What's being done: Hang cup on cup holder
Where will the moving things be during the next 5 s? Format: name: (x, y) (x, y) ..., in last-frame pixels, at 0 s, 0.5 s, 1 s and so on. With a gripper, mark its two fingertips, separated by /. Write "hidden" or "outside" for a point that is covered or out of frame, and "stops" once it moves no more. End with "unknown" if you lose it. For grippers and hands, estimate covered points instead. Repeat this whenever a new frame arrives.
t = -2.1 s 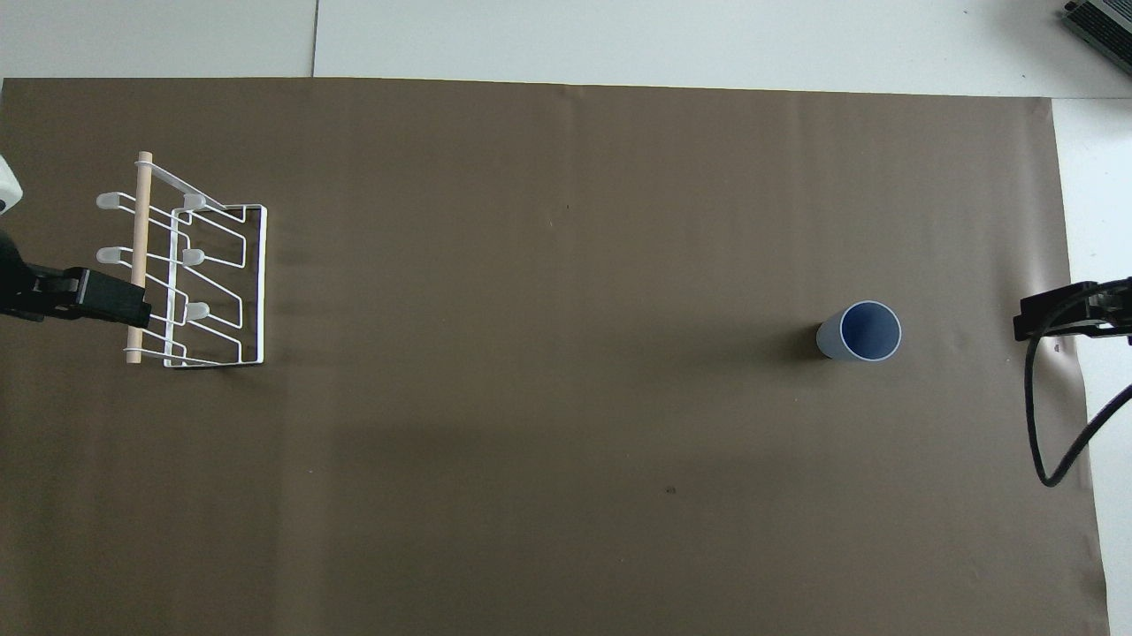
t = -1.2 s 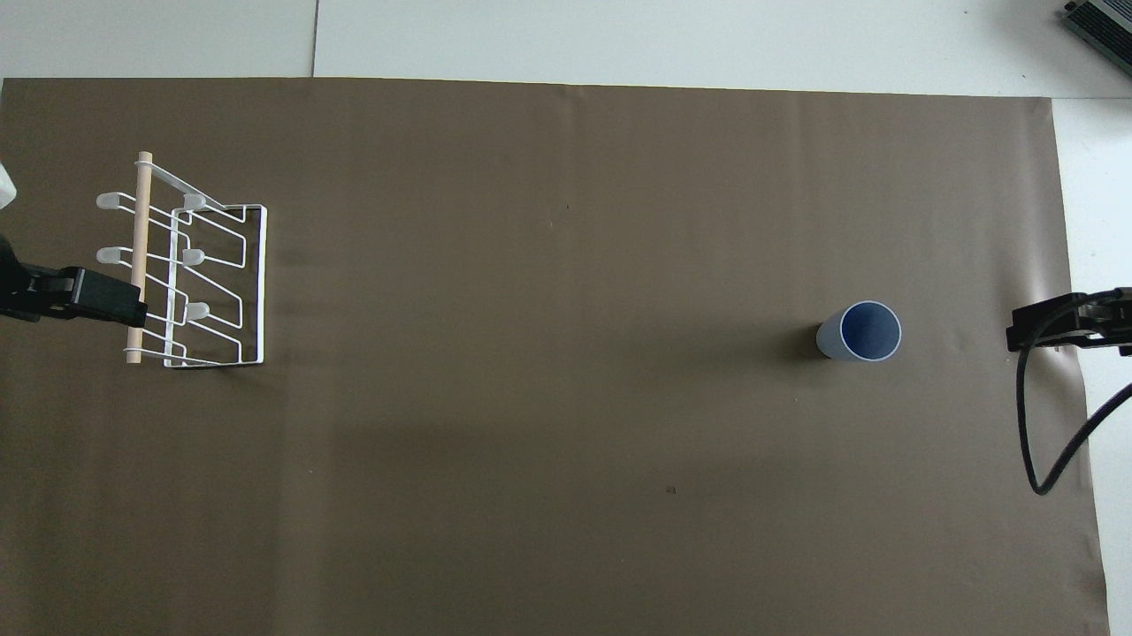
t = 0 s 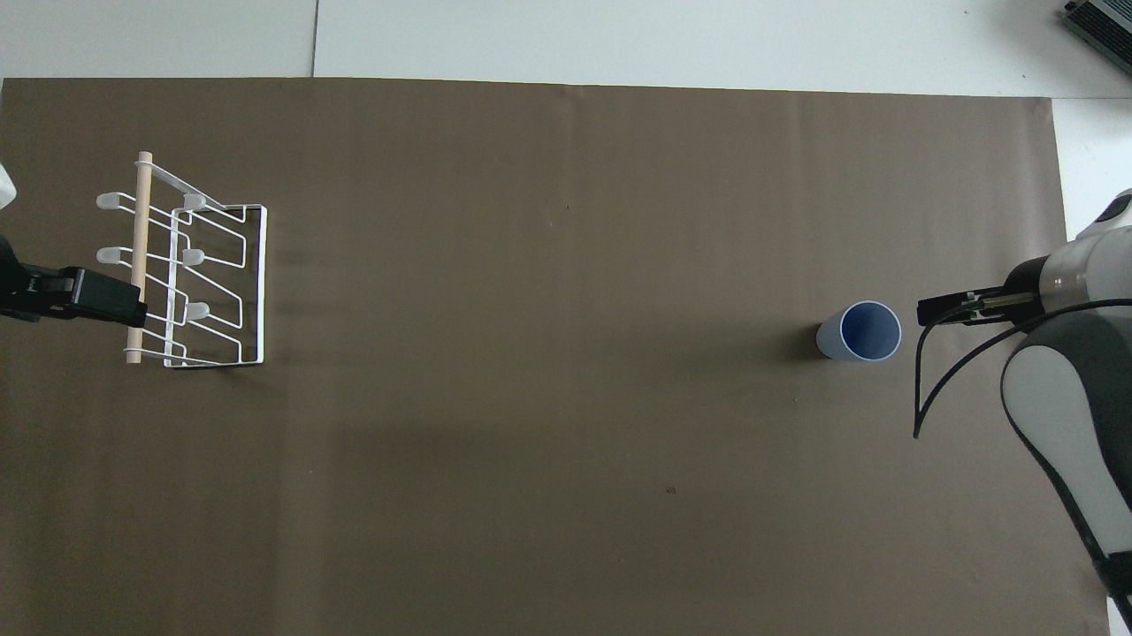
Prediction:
blue plastic cup: (860, 332) (860, 332) (860, 332) (860, 332) (860, 332) (860, 332) (857, 330) (849, 322) (815, 310) (738, 302) (684, 299)
robot's left gripper: (130, 311)/(30, 306) (130, 311)/(30, 306) (130, 311)/(30, 306) (130, 311)/(30, 306) (130, 311)/(30, 306) (130, 311)/(30, 306) (130, 311)/(30, 306) (130, 311)/(30, 306) (130, 312)/(30, 308) (129, 319)/(30, 316) (211, 297)/(131, 322)
robot's right gripper: (1003, 311)/(926, 317) (941, 302)/(874, 309) (932, 317)/(868, 329) (921, 320)/(865, 330) (902, 324)/(871, 328) (898, 328)/(874, 331) (881, 324)/(878, 324) (884, 307)/(881, 308) (835, 299)/(833, 300) (772, 299)/(770, 299) (717, 296)/(716, 295)

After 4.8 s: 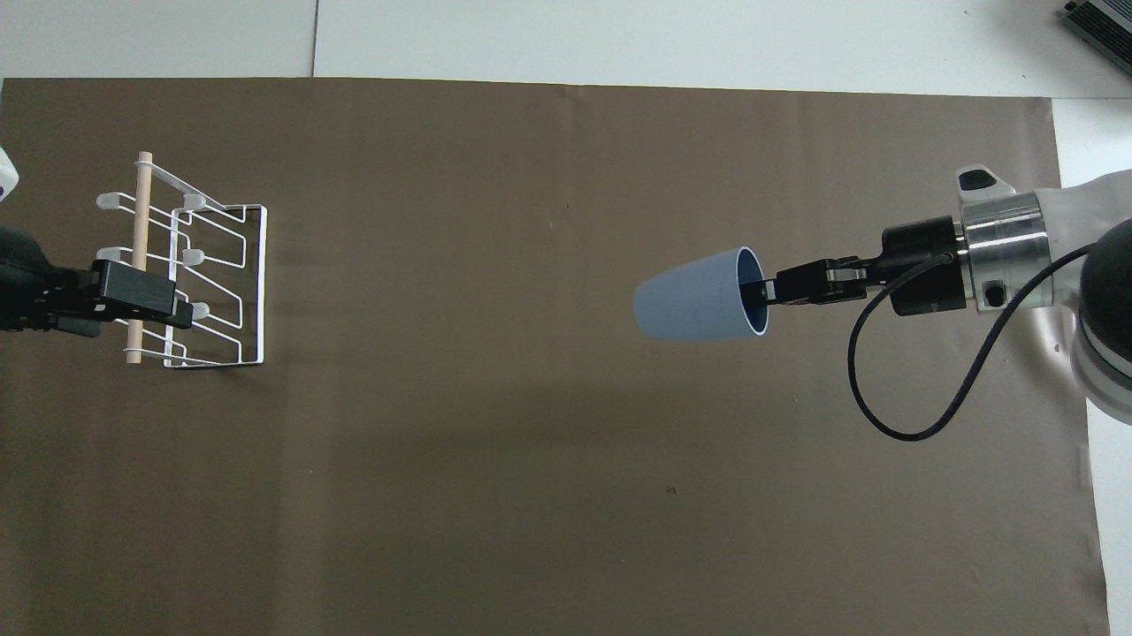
blue plastic cup: (704, 297) (647, 304) (597, 304) (540, 306) (516, 299) (516, 293) stops
robot's left gripper: (179, 311)/(92, 321) (270, 257)/(208, 314) (359, 200)/(323, 293) (445, 260)/(405, 349) (465, 252)/(441, 349) (474, 236)/(469, 339) (486, 249)/(491, 351) (479, 237)/(491, 338) (479, 240)/(491, 326) stops
robot's right gripper: (737, 297)/(736, 296) (678, 313)/(677, 312) (615, 318)/(614, 316) (554, 333)/(553, 331) (554, 317)/(554, 315) stops

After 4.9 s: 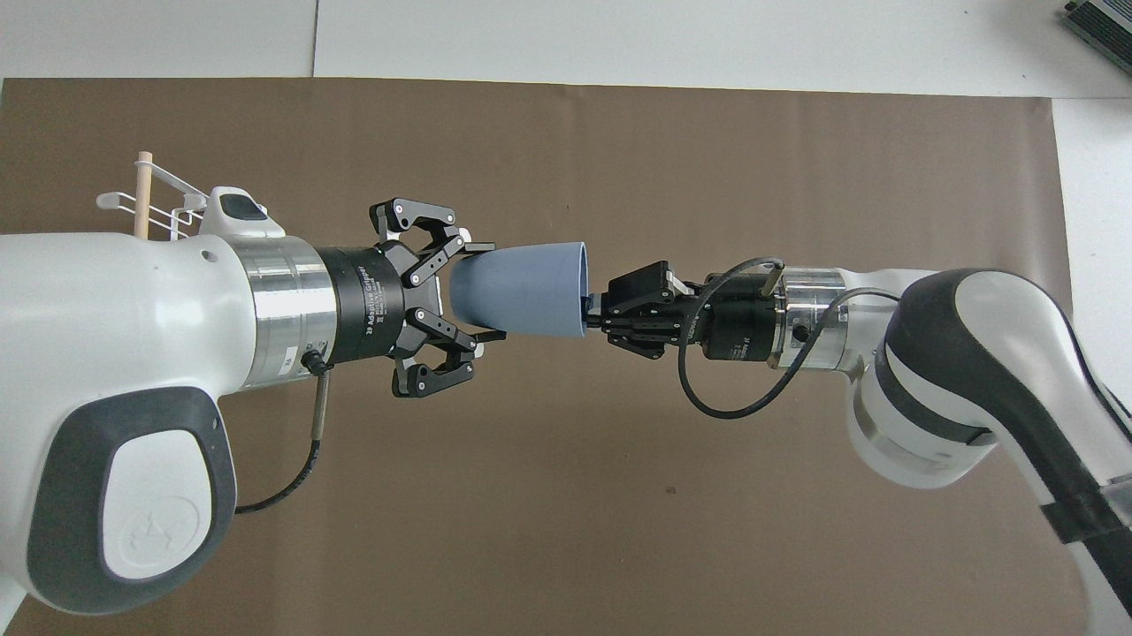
blue plastic cup: (520, 290) (520, 290) (519, 289) (516, 286) (511, 285) (468, 272) (376, 248) (290, 241) (217, 219) (197, 199) (188, 187)
robot's left gripper: (481, 246)/(491, 322) (481, 246)/(491, 323) (481, 246)/(491, 323) (478, 245)/(490, 321) (476, 244)/(489, 320) (433, 230)/(443, 305) (336, 199)/(339, 271) (247, 189)/(228, 253) (175, 165)/(137, 216) (149, 139)/(104, 185) (163, 128)/(116, 170)
robot's right gripper: (559, 312)/(558, 310) (559, 312)/(558, 310) (558, 312)/(558, 310) (563, 328)/(559, 297) (583, 332)/(579, 290) (666, 345)/(650, 312) (760, 320)/(709, 301) (858, 284)/(787, 282) (973, 270)/(887, 271) (1069, 281)/(975, 275) (1080, 309)/(986, 300)

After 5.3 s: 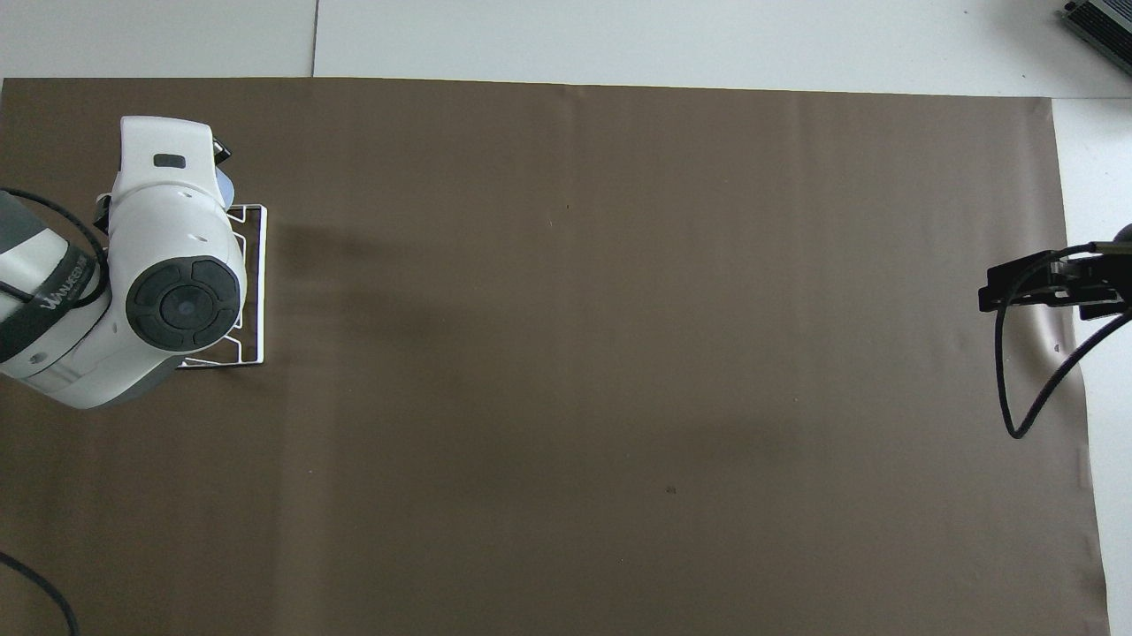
blue plastic cup: (195, 191) (214, 210) (212, 217) (211, 217) (221, 221) stops
robot's left gripper: (176, 137)/(127, 174) (201, 164)/(153, 198) (200, 176)/(154, 211) (198, 172)/(151, 208) (199, 167)/(145, 206) (200, 154)/(134, 201) (212, 171)/(140, 219) (203, 222)/(112, 254) (193, 257)/(96, 273) (174, 271)/(76, 278) (132, 288)/(33, 286)
robot's right gripper: (1081, 309)/(986, 301) (1071, 309)/(976, 302) (1082, 311)/(987, 303) (1101, 313)/(1005, 303) (1091, 312)/(996, 303) (1088, 312)/(993, 303) (1100, 313)/(1003, 303) (1109, 316)/(1011, 306) (1102, 330)/(1006, 319) (1105, 333)/(1010, 322) (1123, 324)/(1023, 314)

